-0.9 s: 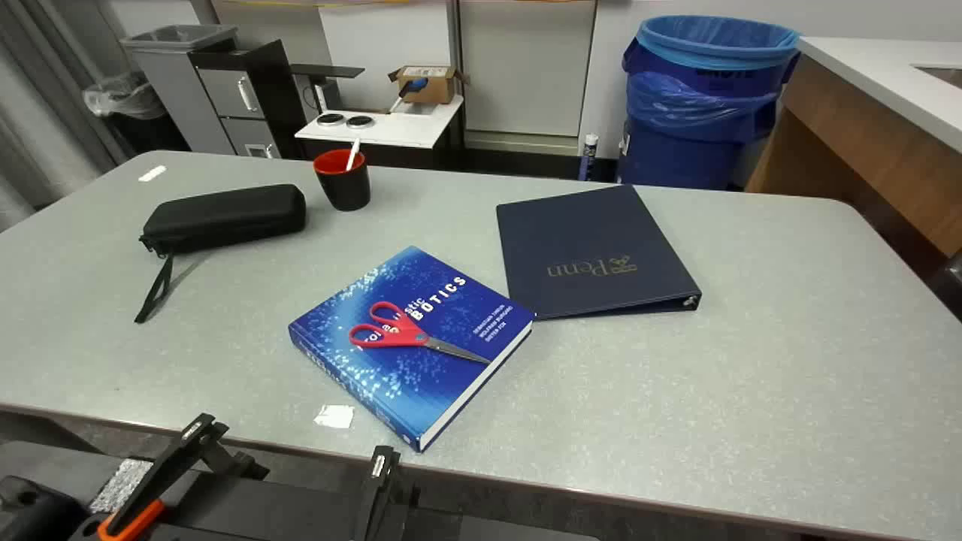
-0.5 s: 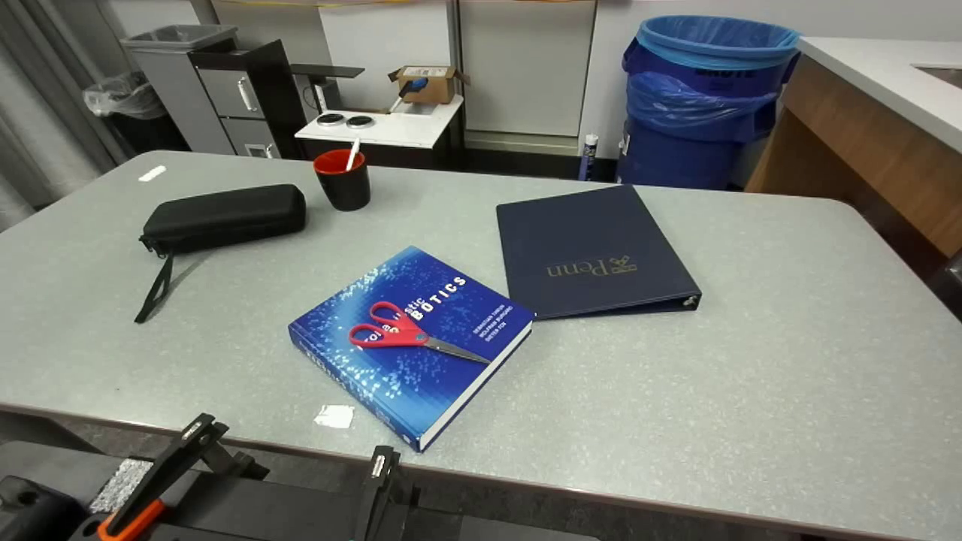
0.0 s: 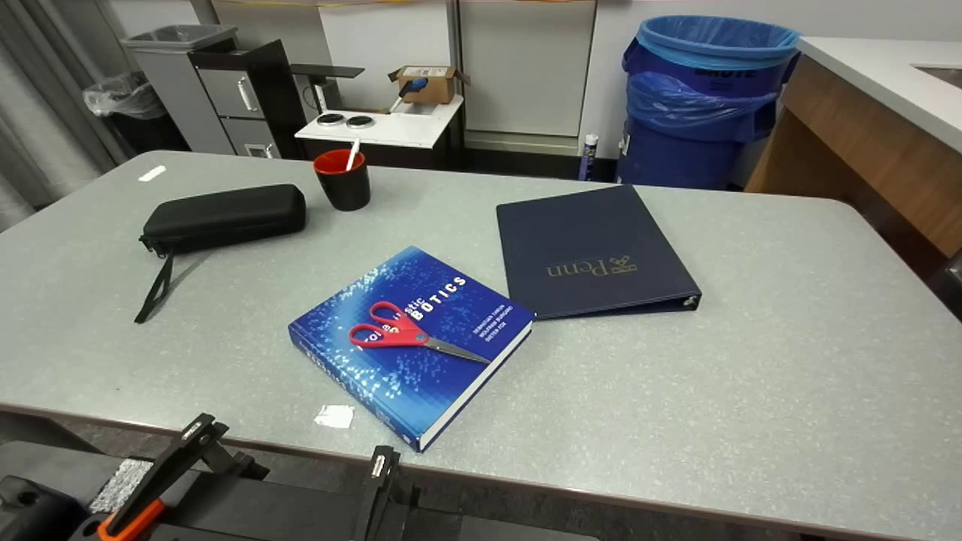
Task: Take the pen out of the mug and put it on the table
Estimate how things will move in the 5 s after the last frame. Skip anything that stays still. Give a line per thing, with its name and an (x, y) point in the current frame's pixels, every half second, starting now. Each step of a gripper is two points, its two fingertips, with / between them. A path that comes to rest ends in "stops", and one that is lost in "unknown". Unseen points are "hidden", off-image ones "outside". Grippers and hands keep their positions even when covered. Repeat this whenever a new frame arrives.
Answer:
gripper: outside outside (379, 9)/outside (377, 21)/(317, 5) (356, 96)/(313, 83) (355, 107)/(314, 96) (354, 136)/(318, 124) (370, 145)/(338, 134) (377, 149)/(355, 140) (372, 146)/(368, 144) (378, 135)/(377, 135)

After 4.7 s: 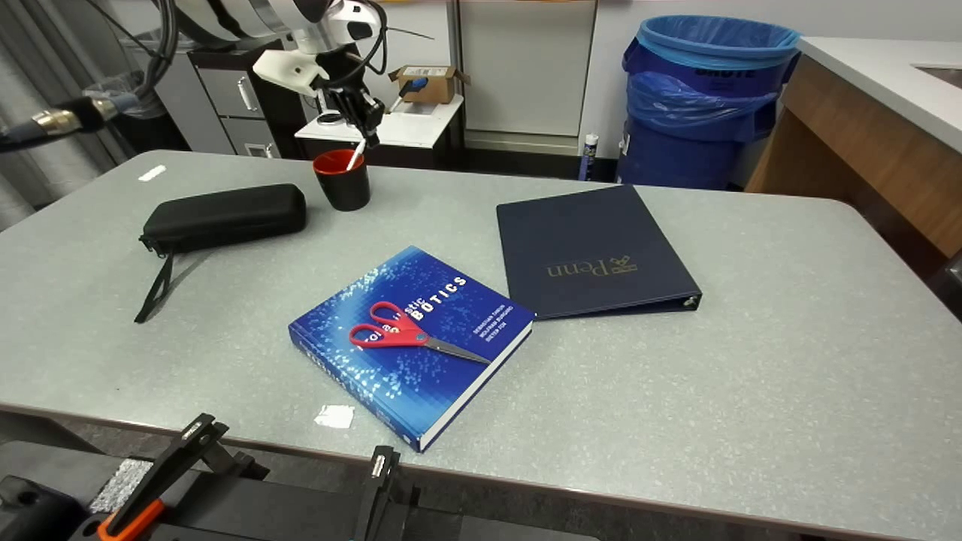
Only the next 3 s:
white pen: (349, 167) (357, 147) (365, 126) (374, 159) (383, 192) (391, 218) (391, 218)
gripper: (373, 144)/(373, 144) (382, 109)/(381, 109) (399, 108)/(399, 108) (414, 176)/(414, 176) (419, 193)/(418, 192) (430, 181)/(420, 173) (431, 176)/(417, 165)

